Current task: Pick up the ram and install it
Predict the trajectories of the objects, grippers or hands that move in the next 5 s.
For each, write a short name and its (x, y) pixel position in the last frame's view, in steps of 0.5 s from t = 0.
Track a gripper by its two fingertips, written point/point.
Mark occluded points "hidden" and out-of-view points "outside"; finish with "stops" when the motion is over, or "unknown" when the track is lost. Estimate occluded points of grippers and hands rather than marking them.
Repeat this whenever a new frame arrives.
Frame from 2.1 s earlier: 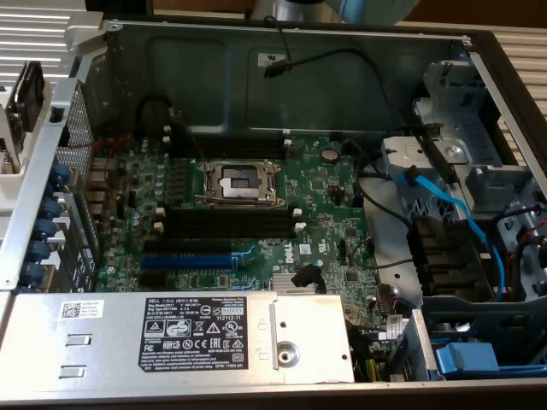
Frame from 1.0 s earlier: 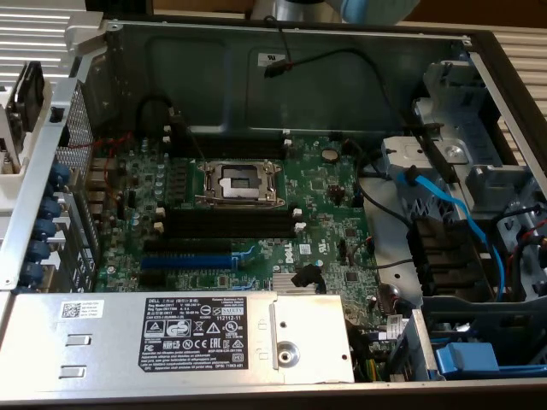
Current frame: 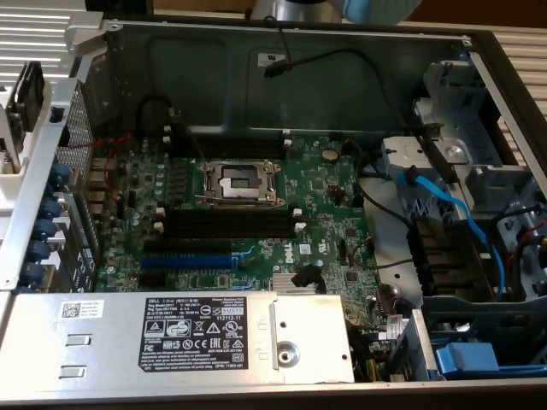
green RAM stick: hidden hidden hidden hidden hidden hidden hidden hidden (11, 40) (23, 40) (36, 39)
gripper: outside outside outside outside outside outside outside outside outside outside (21, 31)/(21, 33)

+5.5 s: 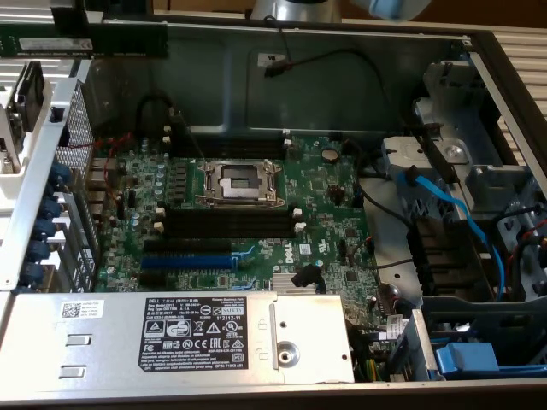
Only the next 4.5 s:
green RAM stick: (79, 41) (130, 44) (171, 47) (208, 49) (220, 49) (232, 49) (244, 49) (250, 51) (249, 57) (247, 66)
gripper: (67, 32)/(67, 34) (117, 35)/(117, 36) (165, 38)/(166, 39) (201, 38)/(201, 40) (226, 39)/(226, 40) (235, 38)/(236, 39) (240, 38)/(240, 39) (243, 39)/(244, 41) (244, 46)/(244, 48) (241, 55)/(241, 57)

